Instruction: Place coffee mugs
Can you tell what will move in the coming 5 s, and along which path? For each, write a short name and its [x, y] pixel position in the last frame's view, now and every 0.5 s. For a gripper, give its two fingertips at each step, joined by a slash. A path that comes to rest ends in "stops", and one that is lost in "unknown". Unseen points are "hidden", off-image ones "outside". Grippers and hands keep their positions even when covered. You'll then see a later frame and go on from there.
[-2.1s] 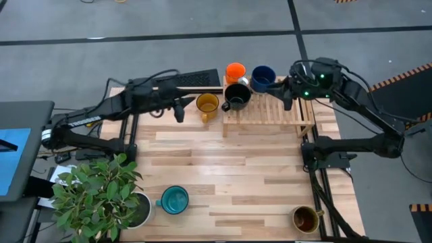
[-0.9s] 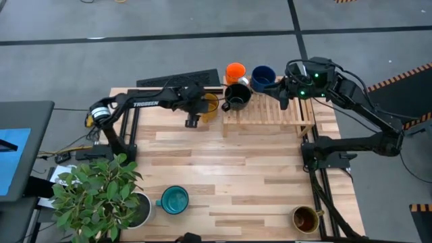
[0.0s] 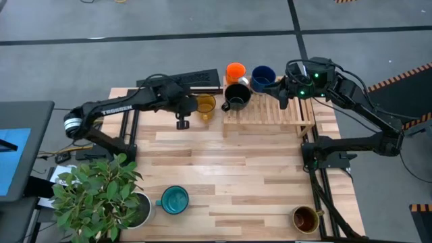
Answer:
yellow mug: [205, 106] [205, 106] [205, 106] [196, 122] [210, 148] [227, 158] [241, 156] [245, 156] stops
robot's left gripper: [195, 110]/[195, 110] [201, 109]/[200, 116] [199, 110]/[197, 116] [193, 133]/[193, 133] [207, 165]/[207, 165] [223, 169]/[223, 169] [243, 168]/[242, 169] [238, 156]/[236, 163] [227, 141]/[226, 149] [207, 125]/[208, 132] [198, 113]/[200, 120]
robot's right gripper: [262, 90]/[264, 87] [262, 90]/[264, 87] [262, 90]/[264, 87] [262, 90]/[264, 87] [262, 90]/[264, 87] [262, 89]/[264, 86] [262, 89]/[264, 85] [263, 90]/[264, 87] [276, 132]/[277, 129] [264, 168]/[266, 166] [253, 177]/[259, 173]

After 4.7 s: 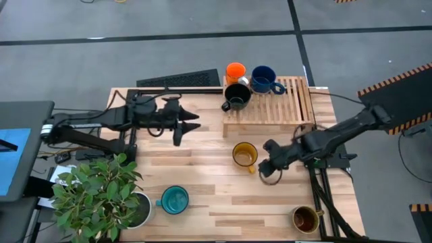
yellow mug: [245, 156] [246, 155] [247, 154] [249, 155] [257, 143] [266, 112] [267, 101] stops
robot's right gripper: [259, 172]/[262, 170] [250, 174]/[258, 170] [246, 173]/[254, 169] [253, 169]/[255, 167] [270, 165]/[271, 161] [275, 121]/[278, 118] [273, 116]/[276, 113] [270, 113]/[273, 111] [268, 114]/[272, 111] [270, 117]/[280, 110] [281, 151]/[287, 143]

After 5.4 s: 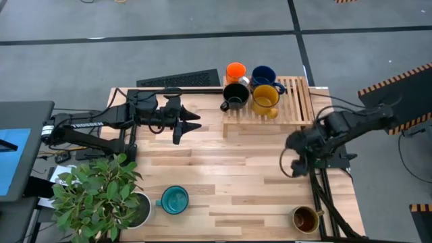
olive and blue glazed mug: [305, 219] [305, 219] [305, 219] [298, 217] [288, 211] [276, 199] [264, 181] [255, 169] [252, 166] stops
robot's right gripper: [294, 176]/[299, 167] [308, 219]/[312, 211] [307, 227]/[307, 226] [299, 220]/[300, 219] [282, 206]/[282, 206] [268, 192]/[268, 192] [256, 174]/[256, 174] [245, 162]/[245, 162] [258, 163]/[259, 161] [274, 167]/[274, 157] [272, 164]/[269, 154]

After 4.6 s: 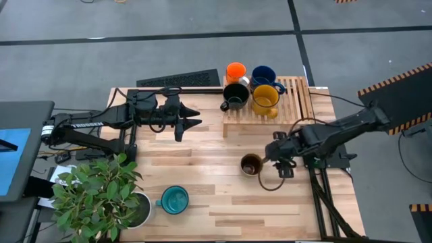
olive and blue glazed mug: [252, 165] [252, 165] [252, 165] [253, 163] [258, 157] [262, 146] [263, 143] stops
robot's right gripper: [273, 166]/[272, 155] [270, 164]/[267, 154] [267, 163]/[265, 157] [267, 164]/[267, 161] [267, 159]/[267, 159] [269, 160]/[270, 158] [275, 158]/[277, 155] [271, 148]/[277, 141] [270, 156]/[274, 148] [274, 154]/[279, 145] [270, 147]/[276, 139]

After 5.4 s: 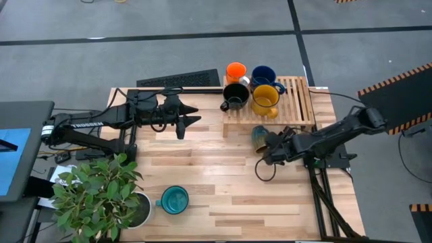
olive and blue glazed mug: [261, 140] [269, 151] [275, 156] [282, 128] [299, 90] [300, 85] [304, 82] [300, 88] [298, 99] [291, 131] [284, 163]
robot's left gripper: [199, 110]/[201, 117] [199, 111]/[201, 118] [199, 112]/[201, 119] [200, 114]/[201, 121] [200, 115]/[201, 122] [200, 118]/[201, 125] [201, 119]/[201, 126] [202, 112]/[203, 119] [206, 109]/[206, 117] [205, 113]/[206, 120] [205, 114]/[206, 121]
robot's right gripper: [267, 145]/[274, 138] [266, 145]/[268, 144] [290, 153]/[290, 151] [291, 126]/[292, 125] [313, 90]/[315, 90] [304, 91]/[306, 91] [313, 85]/[315, 85] [309, 91]/[311, 92] [305, 102]/[306, 102] [296, 130]/[297, 129] [294, 161]/[296, 159]

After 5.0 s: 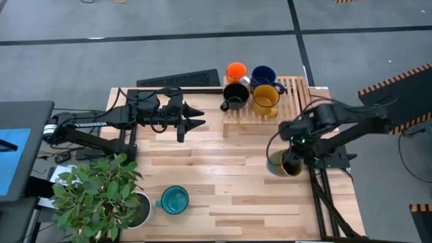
olive and blue glazed mug: [284, 163] [275, 168] [265, 172] [256, 171] [255, 171] [255, 171] [255, 171] [255, 171] [255, 171] [252, 170] [252, 170]
robot's right gripper: [294, 161]/[296, 159] [283, 169]/[284, 168] [269, 175]/[270, 173] [263, 174]/[267, 170] [274, 165]/[277, 160] [280, 183]/[282, 177] [275, 185]/[276, 179] [271, 184]/[273, 177] [271, 182]/[272, 177] [268, 180]/[269, 176] [268, 180]/[268, 177]

